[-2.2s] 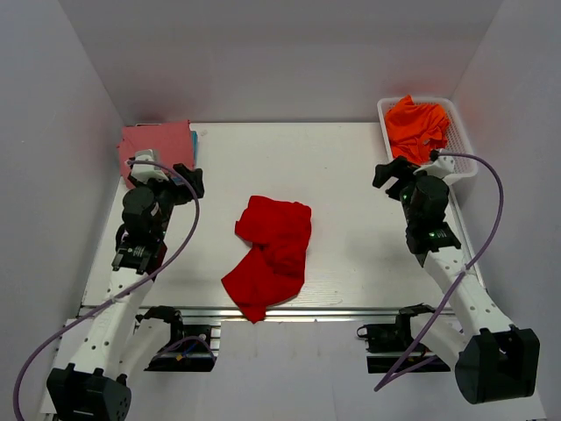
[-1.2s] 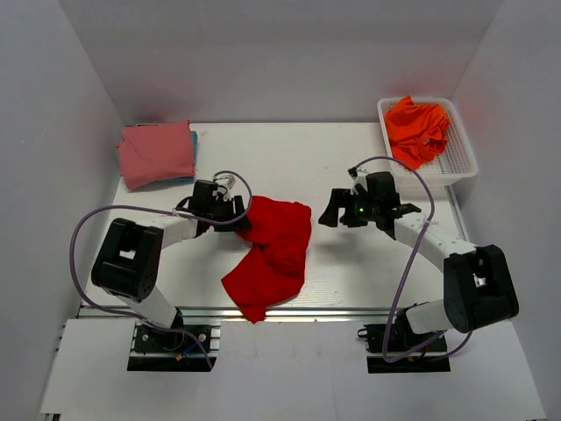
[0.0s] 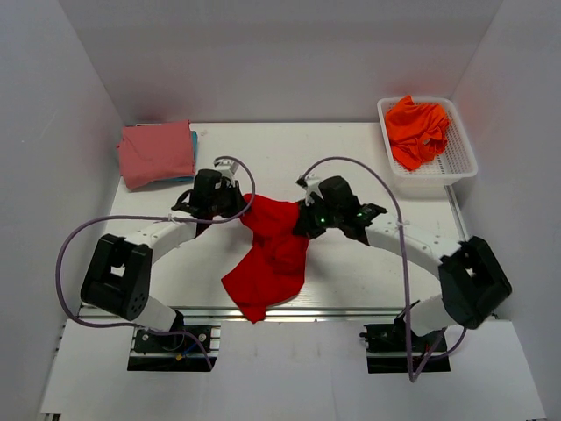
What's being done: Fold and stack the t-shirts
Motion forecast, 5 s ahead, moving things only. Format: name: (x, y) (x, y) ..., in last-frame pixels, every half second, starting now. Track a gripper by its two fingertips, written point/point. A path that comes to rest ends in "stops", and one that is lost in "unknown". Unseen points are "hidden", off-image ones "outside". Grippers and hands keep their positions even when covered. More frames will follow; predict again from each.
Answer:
red t-shirt: (270, 254) (270, 198) (280, 142) (283, 155) (281, 190) (291, 203) (291, 202) (291, 202) (294, 210) (295, 223) (295, 223)
robot's left gripper: (250, 207)/(250, 207) (220, 122)/(220, 122) (194, 70)/(194, 70) (169, 64)/(169, 64) (230, 82)/(230, 82) (249, 141)/(249, 141) (232, 127)/(255, 126) (257, 186)/(278, 188) (251, 223)/(273, 222) (245, 197)/(268, 195) (227, 174)/(253, 172)
robot's right gripper: (293, 231)/(293, 231) (343, 139)/(343, 139) (379, 61)/(379, 61) (399, 55)/(399, 55) (348, 72)/(348, 72) (329, 130)/(329, 130) (327, 117)/(351, 115) (328, 174)/(352, 175) (322, 222)/(343, 225) (306, 288)/(323, 280) (300, 245)/(322, 235)

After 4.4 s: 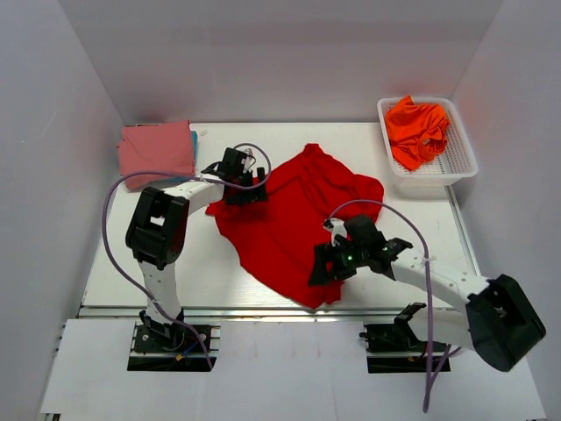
red t-shirt: (295, 223) (295, 223) (295, 223) (295, 223) (295, 223) (295, 223) (295, 222) (289, 217) (276, 205) (287, 162) (307, 145)
robot's left gripper: (243, 202)/(266, 200) (236, 180)/(261, 179) (198, 186)/(222, 179) (199, 205)/(212, 200) (214, 197)/(214, 197) (208, 190)/(208, 190) (203, 176)/(203, 176) (203, 178)/(203, 178) (195, 158)/(195, 158) (135, 83)/(135, 83) (44, 77)/(44, 77)
robot's right gripper: (308, 282)/(326, 277) (297, 246)/(318, 236) (318, 246)/(343, 238) (300, 168)/(324, 165) (308, 201)/(332, 197) (326, 263)/(350, 259) (326, 303)/(343, 298) (320, 296)/(325, 295) (327, 226)/(327, 226) (408, 124)/(408, 124) (525, 88)/(525, 88)

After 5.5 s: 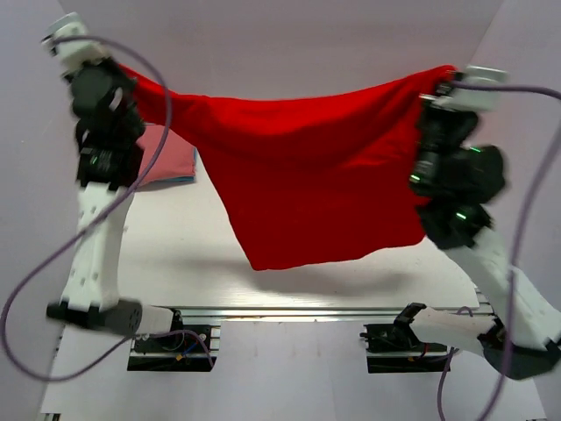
red t-shirt: (304, 167) (294, 134) (285, 113) (283, 145) (288, 137) (291, 138) (288, 135) (287, 110) (283, 92) (283, 112) (285, 153)
robot's left gripper: (99, 56)/(99, 56) (142, 59)/(142, 59) (140, 90)/(140, 90) (148, 125)/(148, 125) (123, 94)/(123, 94) (68, 55)/(68, 55) (83, 49)/(83, 49) (111, 35)/(111, 35) (117, 20)/(117, 20) (144, 80)/(144, 80) (141, 120)/(141, 120)
robot's right gripper: (449, 77)/(449, 77) (405, 43)/(405, 43) (392, 95)/(392, 95) (379, 130)/(379, 130) (413, 106)/(413, 106) (461, 76)/(461, 76) (443, 69)/(443, 69) (410, 51)/(410, 51) (407, 27)/(407, 27) (391, 81)/(391, 81) (392, 122)/(392, 122)

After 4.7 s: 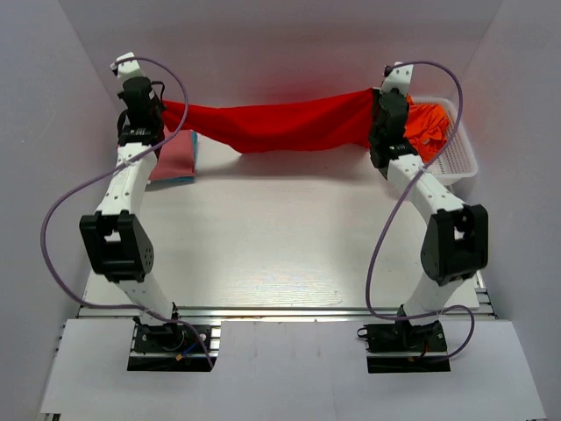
red t-shirt: (284, 125) (285, 169) (294, 183) (296, 187) (295, 188) (296, 185) (299, 193) (297, 203) (295, 209) stops
robot's left gripper: (144, 98)/(144, 98) (148, 142)/(148, 142) (163, 189)/(163, 189) (153, 231)/(176, 214) (181, 200)/(204, 187) (213, 204)/(233, 194) (227, 156)/(246, 149) (252, 145)/(270, 143) (230, 130)/(253, 129) (220, 231)/(241, 228) (236, 228)/(251, 226)
robot's right gripper: (393, 93)/(393, 93) (388, 146)/(388, 146) (385, 209)/(385, 209) (375, 240)/(391, 245) (351, 194)/(377, 198) (332, 196)/(355, 200) (296, 244)/(316, 239) (278, 250)/(296, 239) (301, 209)/(325, 206) (329, 216)/(354, 218) (329, 216)/(353, 219)

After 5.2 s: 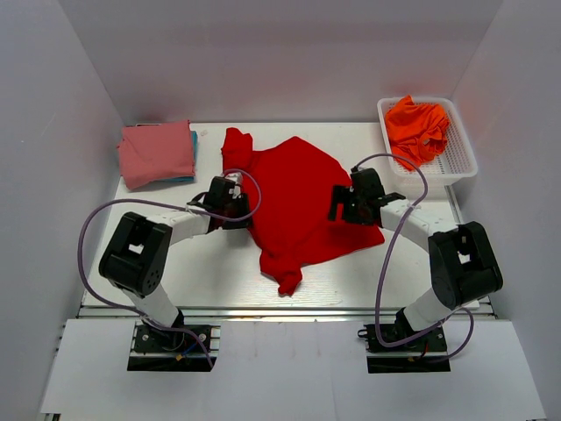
red t-shirt: (295, 209) (292, 210) (278, 216) (270, 220) (267, 222) (266, 222) (267, 220) (280, 199) stops
robot's left gripper: (242, 224)/(253, 224) (235, 229)/(235, 229) (196, 244)/(196, 244) (178, 249)/(180, 248) (161, 241)/(187, 227) (194, 189)/(218, 180) (191, 187)/(213, 177) (212, 152)/(233, 147) (222, 146)/(241, 142) (213, 189)/(236, 185) (222, 275)/(246, 268)
robot's right gripper: (329, 217)/(353, 220) (330, 222)/(353, 227) (332, 218)/(356, 226) (334, 223)/(358, 229) (335, 217)/(359, 222) (301, 171)/(323, 171) (295, 163)/(315, 164) (340, 158)/(361, 164) (336, 153)/(358, 154) (330, 177)/(353, 179) (331, 207)/(354, 210)

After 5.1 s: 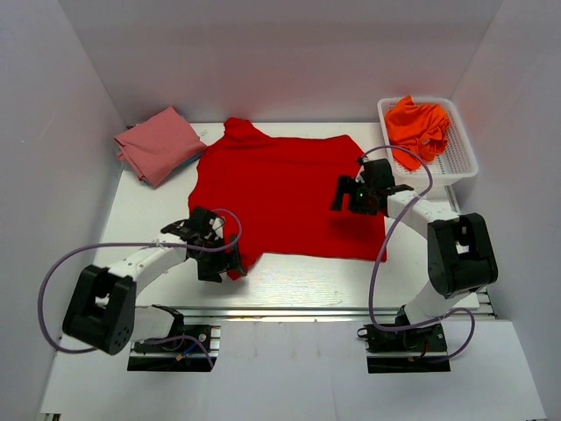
red t-shirt: (281, 196) (285, 192) (289, 186) (289, 186) (289, 186) (289, 186) (289, 186) (286, 190) (281, 198) stops
robot's left gripper: (222, 280)/(245, 274) (234, 237)/(234, 237) (248, 178)/(259, 182) (233, 188)/(257, 197) (235, 206)/(257, 209) (241, 210)/(251, 211) (246, 207)/(246, 207) (231, 213)/(231, 213) (226, 291)/(230, 290) (217, 245)/(243, 241) (207, 209)/(231, 202)
robot's right gripper: (331, 207)/(354, 210) (332, 208)/(355, 210) (333, 212)/(355, 214) (331, 213)/(354, 215) (331, 213)/(354, 215) (333, 213)/(356, 215) (333, 213)/(356, 215) (334, 216)/(357, 218) (334, 220)/(357, 222) (332, 217)/(355, 218) (279, 233)/(297, 220)

